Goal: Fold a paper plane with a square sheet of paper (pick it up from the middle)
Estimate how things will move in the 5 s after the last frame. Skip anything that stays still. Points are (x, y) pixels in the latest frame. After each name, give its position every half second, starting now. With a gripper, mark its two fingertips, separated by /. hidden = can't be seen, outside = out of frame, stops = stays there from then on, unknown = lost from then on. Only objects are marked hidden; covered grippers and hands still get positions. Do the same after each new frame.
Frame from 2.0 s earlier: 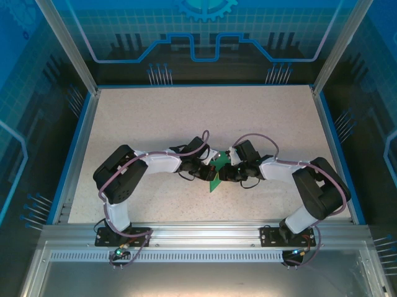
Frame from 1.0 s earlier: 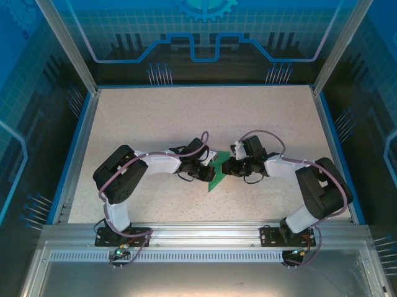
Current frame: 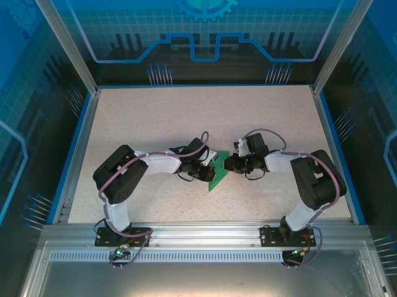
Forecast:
robot's left gripper: (212, 178)/(213, 178) (212, 178)/(213, 178) (212, 178)/(213, 178) (210, 174)/(214, 175) (216, 175)/(220, 176) (219, 187)/(223, 188) (218, 184)/(222, 186) (215, 181)/(219, 183) (213, 182)/(216, 183) stops
robot's right gripper: (223, 167)/(226, 168) (224, 167)/(226, 168) (219, 172)/(221, 173) (219, 173)/(221, 174) (219, 173)/(221, 174) (219, 173)/(221, 174) (219, 173)/(221, 174) (219, 173)/(221, 174) (219, 173)/(221, 174) (219, 172)/(221, 173) (216, 176)/(217, 176)

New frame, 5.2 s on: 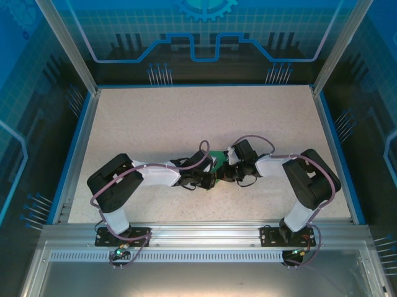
robot's left gripper: (211, 182)/(213, 183) (211, 182)/(212, 183) (209, 180)/(212, 181) (213, 182)/(216, 183) (214, 185)/(218, 185) (212, 187)/(215, 188) (208, 190)/(211, 191) (200, 196)/(203, 196) (211, 179)/(213, 180) (210, 183)/(211, 183) (210, 183)/(211, 183)

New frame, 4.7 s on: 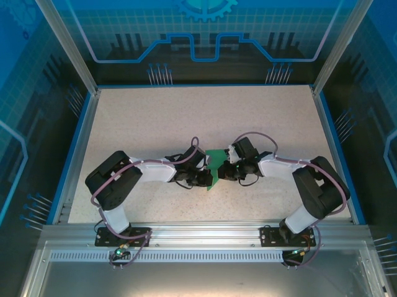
robot's left gripper: (210, 183)/(211, 183) (210, 183)/(210, 183) (210, 183)/(210, 183) (210, 183)/(210, 183) (204, 183)/(205, 183) (194, 174)/(196, 174) (192, 174)/(194, 174) (194, 175)/(197, 175) (209, 170)/(212, 170) (205, 172)/(206, 172) (203, 173)/(204, 173)
robot's right gripper: (218, 176)/(219, 177) (216, 179)/(217, 179) (223, 168)/(225, 168) (228, 163)/(230, 164) (214, 179)/(215, 180) (208, 182)/(210, 183) (207, 176)/(209, 177) (205, 175)/(208, 176) (225, 165)/(231, 168) (222, 168)/(229, 171) (218, 165)/(225, 168)

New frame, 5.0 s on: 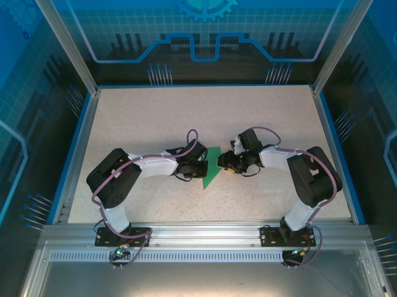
robot's left gripper: (203, 173)/(204, 173) (203, 173)/(204, 173) (203, 173)/(204, 173) (204, 173)/(204, 173) (204, 173)/(205, 173) (203, 173)/(204, 173) (203, 171)/(205, 171) (199, 173)/(201, 173) (198, 173)/(201, 173) (201, 182)/(210, 184) (205, 186)/(216, 191)
robot's right gripper: (218, 165)/(225, 168) (217, 163)/(223, 167) (216, 161)/(222, 164) (217, 163)/(223, 168) (217, 163)/(221, 167) (213, 160)/(217, 162) (210, 163)/(215, 165) (209, 164)/(214, 165) (210, 166)/(212, 166) (213, 171)/(214, 171) (216, 176)/(217, 177)

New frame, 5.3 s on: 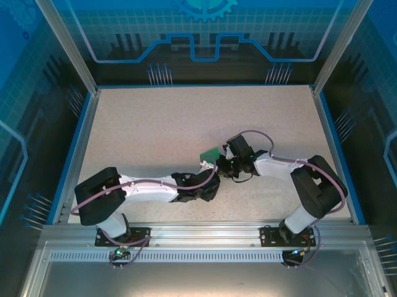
robot's left gripper: (202, 183)/(213, 189) (200, 179)/(210, 182) (201, 179)/(213, 183) (204, 179)/(211, 182) (205, 180)/(209, 181) (204, 182)/(207, 183) (204, 182)/(206, 182) (204, 182)/(207, 183) (201, 185)/(201, 186) stops
robot's right gripper: (212, 171)/(215, 172) (212, 167)/(215, 169) (212, 167)/(215, 169) (212, 167)/(216, 168) (212, 166)/(215, 167) (211, 164)/(214, 165) (211, 164)/(214, 165) (210, 164)/(213, 165) (209, 163)/(214, 165) (210, 162)/(217, 164) (203, 167)/(212, 169)

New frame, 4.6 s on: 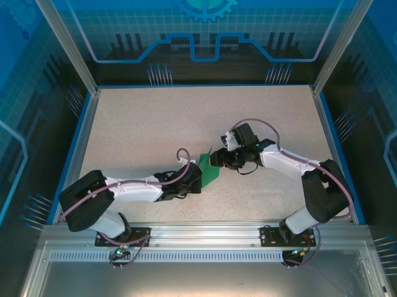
robot's right gripper: (210, 164)/(218, 165) (202, 168)/(212, 170) (203, 168)/(210, 170) (202, 166)/(209, 168) (203, 167)/(208, 168) (203, 166)/(208, 168) (203, 167)/(208, 168) (202, 166)/(208, 168) (209, 162)/(216, 163) (205, 173)/(206, 174) (200, 171)/(201, 171)

